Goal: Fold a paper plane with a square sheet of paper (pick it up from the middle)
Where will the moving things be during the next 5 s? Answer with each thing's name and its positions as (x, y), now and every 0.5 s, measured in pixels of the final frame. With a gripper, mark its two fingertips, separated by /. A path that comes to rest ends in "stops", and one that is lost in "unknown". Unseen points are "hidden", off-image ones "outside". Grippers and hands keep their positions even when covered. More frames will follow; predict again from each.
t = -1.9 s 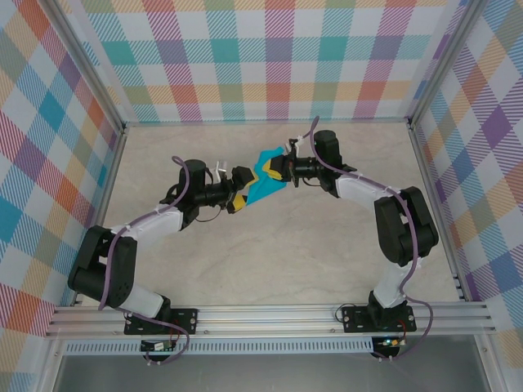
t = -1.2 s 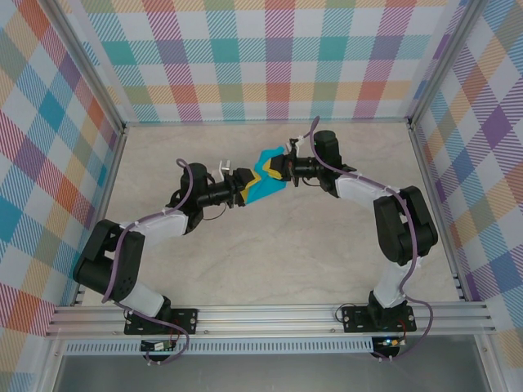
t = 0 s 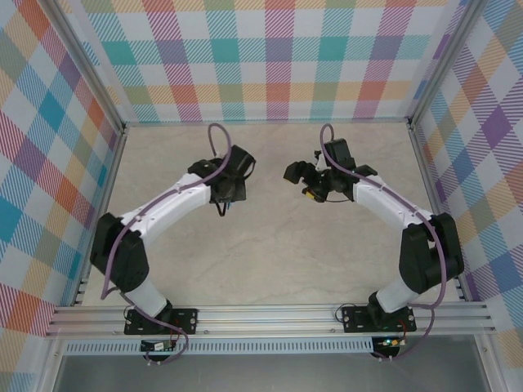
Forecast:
folded blue paper: (223, 189) (239, 212) (239, 210) (239, 210) (248, 214) (256, 219) stops
robot's left gripper: (230, 192)/(230, 192) (237, 212)/(251, 214) (221, 198)/(243, 189) (200, 215)/(220, 200) (203, 214)/(223, 199) (210, 224)/(229, 206) (218, 225)/(237, 206) (230, 225)/(245, 209) (239, 231)/(252, 218) (246, 231)/(253, 224) (248, 230)/(254, 224)
robot's right gripper: (285, 178)/(302, 191) (292, 188)/(310, 200) (267, 205)/(278, 209) (239, 215)/(246, 216) (250, 219)/(257, 218) (256, 219)/(264, 216) (257, 222)/(265, 222) (262, 223)/(269, 224) (266, 221)/(272, 223) stops

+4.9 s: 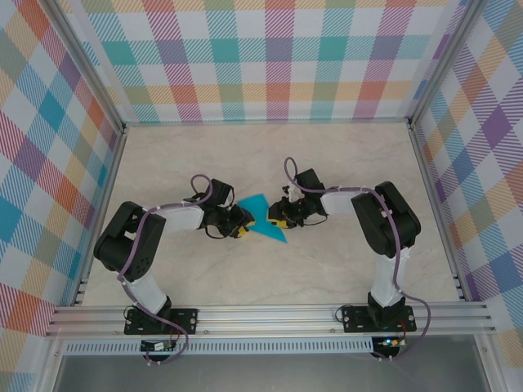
robot's left gripper: (248, 230)/(254, 224) (249, 228)/(254, 223) (254, 223)/(255, 223) (257, 220)/(257, 220) (257, 217)/(257, 217) (257, 217)/(257, 217) (249, 212)/(254, 206) (236, 209)/(242, 202) (252, 215)/(256, 211) (255, 219)/(258, 216) (258, 222)/(261, 219)
robot's right gripper: (267, 219)/(273, 222) (269, 217)/(274, 221) (269, 213)/(279, 218) (265, 224)/(280, 215) (260, 230)/(269, 216) (265, 225)/(269, 218) (266, 221)/(267, 221) (265, 225)/(265, 225) stops

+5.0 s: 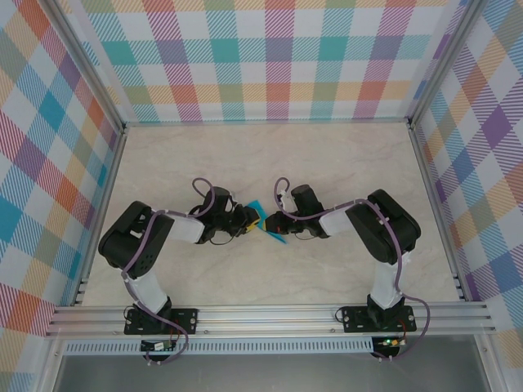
robot's right gripper: (264, 226)/(264, 226) (263, 226)/(263, 226) (262, 224)/(269, 225) (265, 224)/(270, 224) (267, 230)/(272, 230) (267, 226)/(273, 226) (264, 230)/(269, 230) (267, 233)/(268, 233) (268, 232)/(268, 232) (268, 232)/(268, 232) (269, 234)/(271, 235)

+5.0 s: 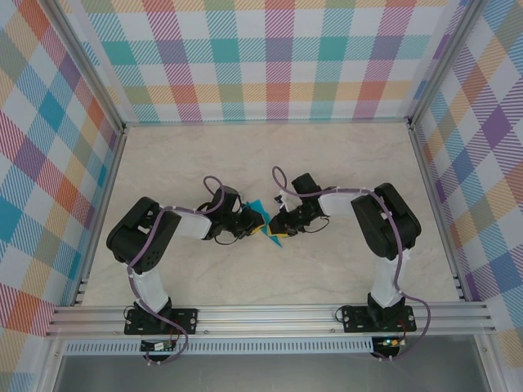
robot's left gripper: (263, 226)/(265, 224) (263, 226)/(265, 224) (263, 226)/(265, 225) (263, 226)/(264, 225) (263, 226)/(264, 225) (263, 226)/(264, 225) (263, 226)/(264, 225) (263, 226)/(264, 225) (263, 225)/(265, 223) (258, 216)/(261, 214) (252, 213)/(255, 211)
robot's right gripper: (268, 234)/(271, 235) (272, 237)/(274, 238) (272, 231)/(273, 231) (270, 239)/(270, 239) (270, 240)/(270, 240) (275, 244)/(275, 244) (279, 249)/(279, 249) (270, 230)/(270, 230) (271, 234)/(271, 234) stops

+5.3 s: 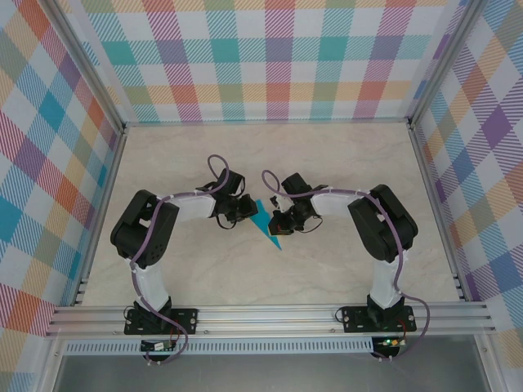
robot's left gripper: (251, 213)/(254, 212) (237, 205)/(240, 204) (245, 196)/(247, 195) (258, 216)/(259, 216) (258, 216)/(258, 216) (257, 216)/(257, 216) (257, 216)/(257, 216) (257, 216)/(257, 216) (262, 214)/(263, 213) (258, 216)/(259, 216) (241, 205)/(241, 205)
robot's right gripper: (271, 234)/(271, 234) (271, 235)/(271, 235) (270, 235)/(270, 235) (269, 233)/(269, 233) (263, 229)/(263, 229) (269, 238)/(269, 238) (283, 253)/(283, 253) (266, 228)/(266, 228) (268, 232)/(268, 232) stops

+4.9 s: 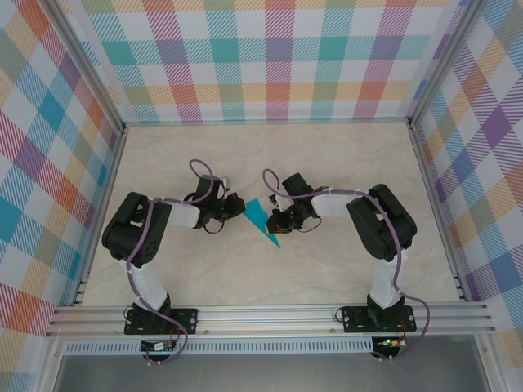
folded blue paper: (259, 218) (259, 218) (259, 218) (259, 218) (259, 219) (258, 218) (262, 214) (279, 209) (272, 224) stops
robot's left gripper: (243, 206)/(243, 206) (225, 200)/(228, 198) (228, 201)/(248, 193) (251, 216)/(271, 212) (249, 217)/(262, 215) (249, 219)/(257, 218) (257, 204)/(257, 204) (268, 206)/(268, 206) (255, 223)/(255, 223) stops
robot's right gripper: (268, 232)/(268, 232) (265, 226)/(269, 226) (277, 196)/(299, 201) (300, 207)/(325, 217) (300, 209)/(325, 218) (299, 209)/(323, 218) (299, 207)/(323, 216) (300, 198)/(323, 208) (282, 212)/(298, 216) (273, 223)/(283, 224) (273, 226)/(285, 228)

